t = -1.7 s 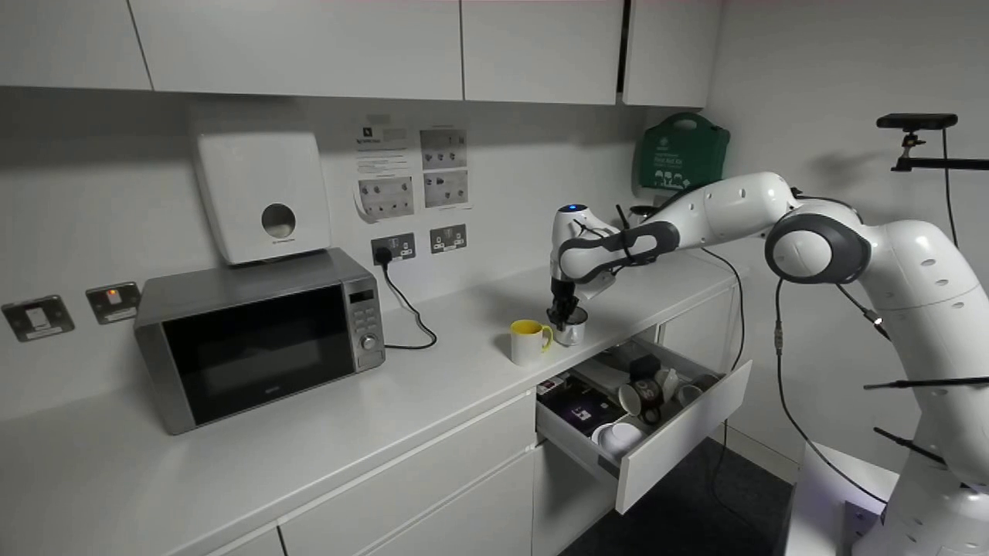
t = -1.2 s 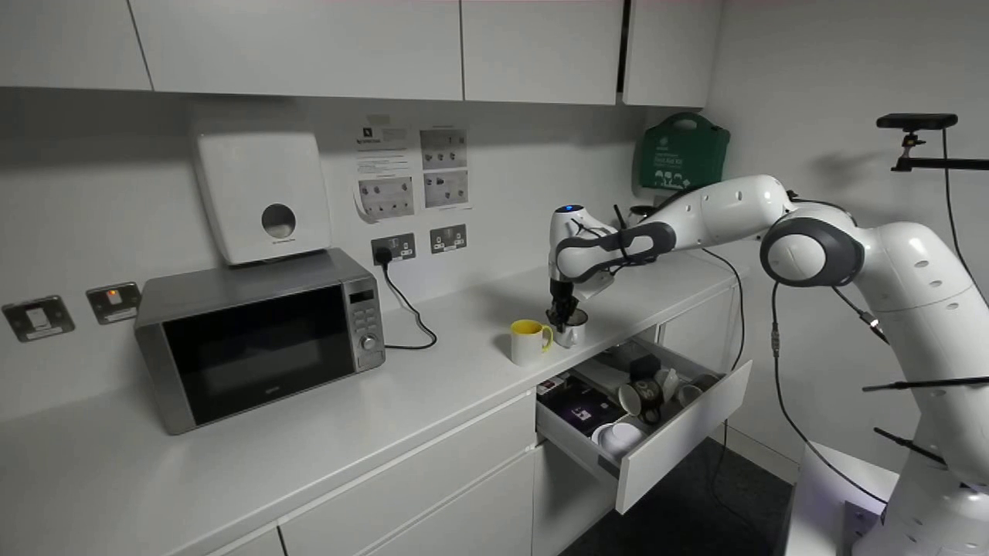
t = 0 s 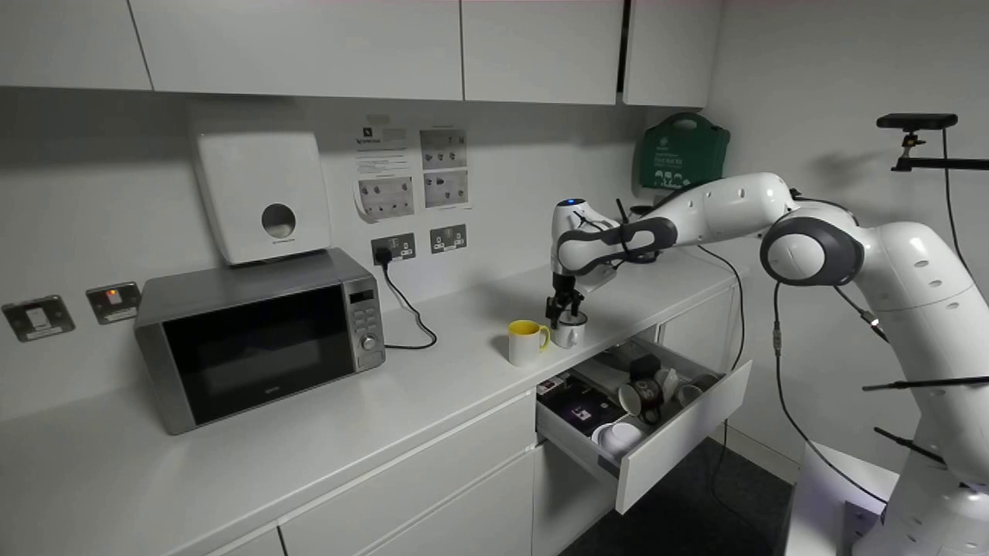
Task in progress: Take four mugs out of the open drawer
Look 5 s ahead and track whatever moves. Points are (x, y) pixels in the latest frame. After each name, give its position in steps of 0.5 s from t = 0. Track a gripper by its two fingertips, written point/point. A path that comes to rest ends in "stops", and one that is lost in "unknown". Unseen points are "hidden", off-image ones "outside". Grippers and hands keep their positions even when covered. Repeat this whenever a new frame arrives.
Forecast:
gripper: (574, 316)/(556, 329) (580, 305)/(562, 317) (594, 292)/(573, 303) (616, 296)/(593, 306) (647, 327)/(622, 335) (656, 343)/(629, 351) (655, 342)/(626, 352) (657, 339)/(626, 352) (656, 335)/(626, 350) (641, 327)/(612, 344) (644, 331)/(616, 350)

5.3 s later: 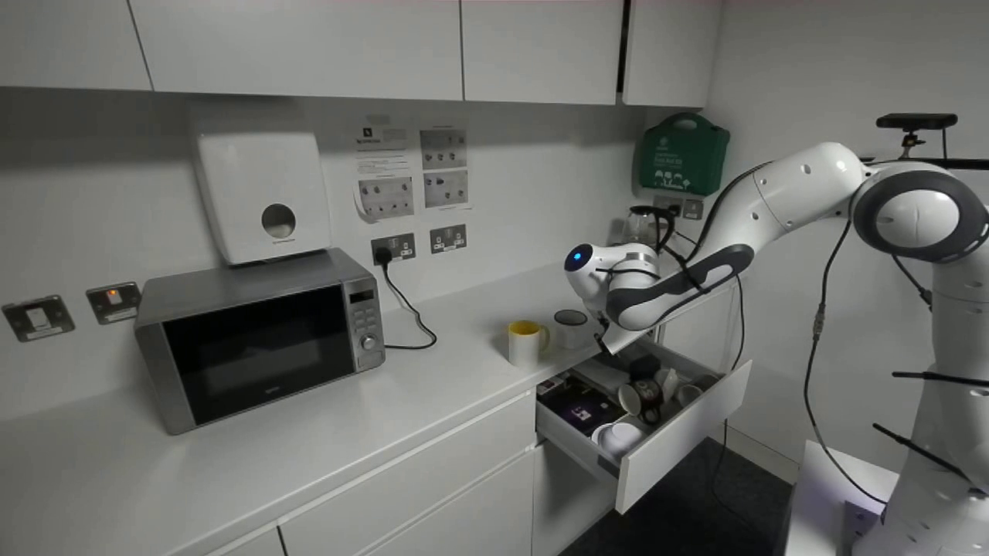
gripper: (647, 335)/(619, 354) (642, 338)/(614, 358) (637, 339)/(612, 360) (638, 343)/(615, 365) (637, 347)/(616, 371) (637, 351)/(617, 375) (636, 357)/(618, 381) (639, 363)/(621, 388) (643, 365)/(626, 391) stops

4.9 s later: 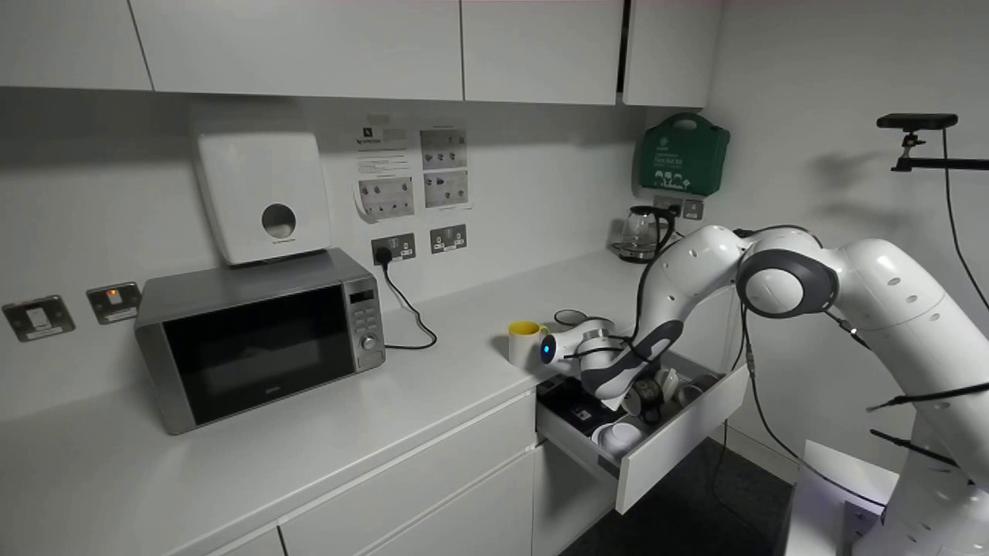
black mug with cream interior: (640, 397) (640, 397) (641, 397) (642, 397) (643, 397) (643, 397) (643, 396) (644, 395) (644, 391) (642, 384) (640, 377)
gripper: (644, 367)/(629, 393) (640, 362)/(626, 388) (640, 362)/(626, 389) (641, 364)/(628, 391) (642, 364)/(630, 390) (642, 365)/(633, 387) (640, 372)/(638, 378) (639, 374)/(639, 376) (640, 369)/(639, 372) (639, 361)/(638, 363) (639, 355)/(638, 357)

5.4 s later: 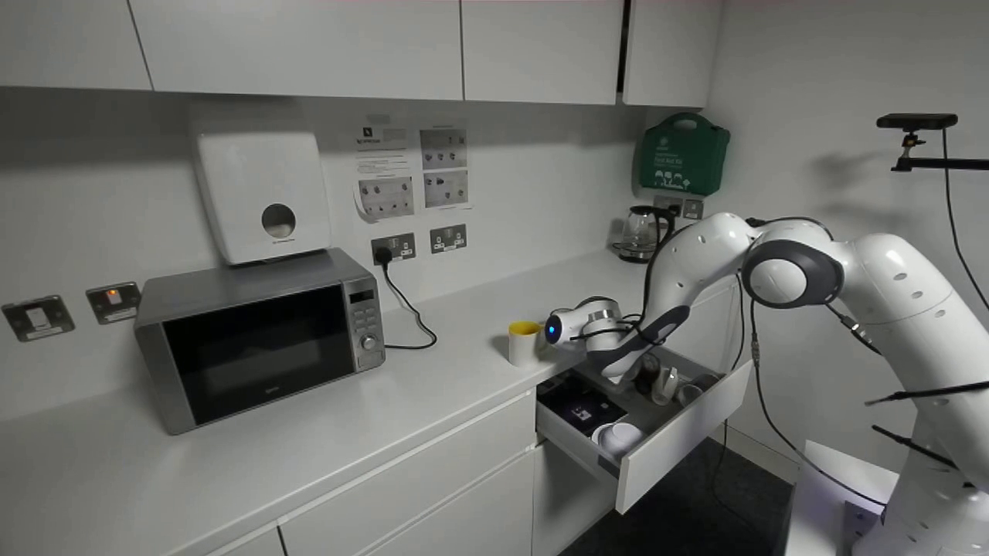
black mug with cream interior: (638, 371) (637, 371) (635, 371) (636, 372) (634, 375) (629, 378) (625, 380) (623, 379) (621, 375) (617, 367) (613, 356)

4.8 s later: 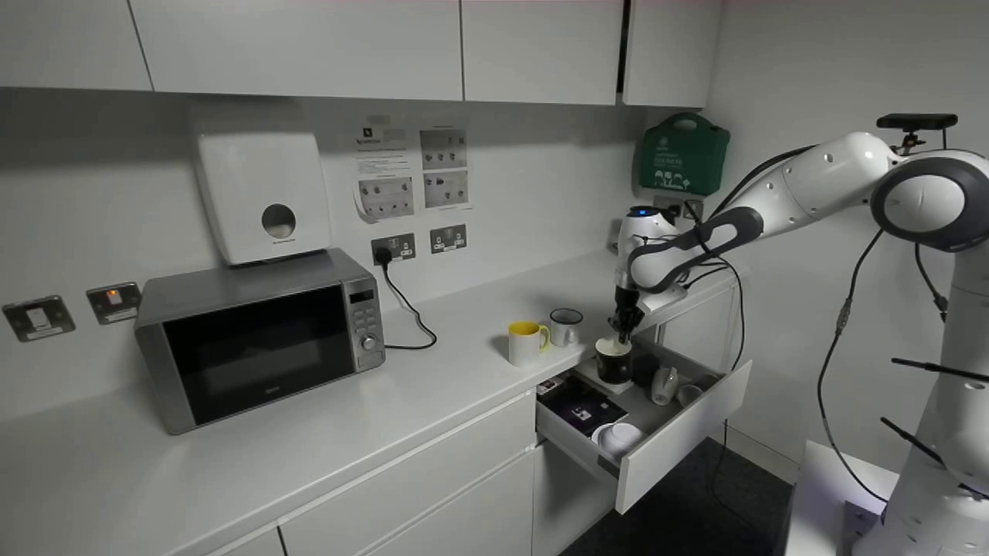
black mug with cream interior: (613, 360) (613, 351) (612, 343) (610, 336) (606, 331) (605, 327) (606, 324) (607, 321) (605, 319) (602, 316) (599, 312)
gripper: (624, 342)/(623, 343) (624, 334)/(623, 334) (625, 328)/(623, 328) (624, 319)/(622, 319) (619, 313)/(617, 314) (619, 313)/(617, 313) (622, 312)/(620, 312) (622, 308)/(620, 309) (619, 307)/(617, 307) (618, 304)/(616, 304) (614, 299)/(613, 300)

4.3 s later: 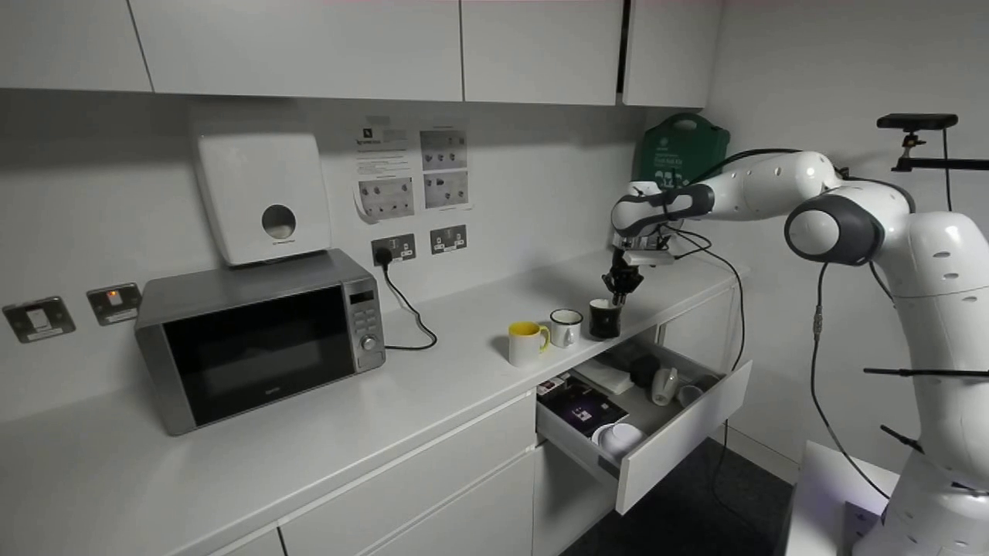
gripper: (619, 306)/(617, 306) (617, 302)/(615, 302) (612, 298)/(610, 298) (607, 299)/(606, 299) (605, 300)/(603, 301) (602, 301)/(600, 301) (606, 301)/(596, 302) (613, 295)/(591, 297) (621, 283)/(597, 283) (641, 290)/(616, 289) (658, 313)/(633, 314)

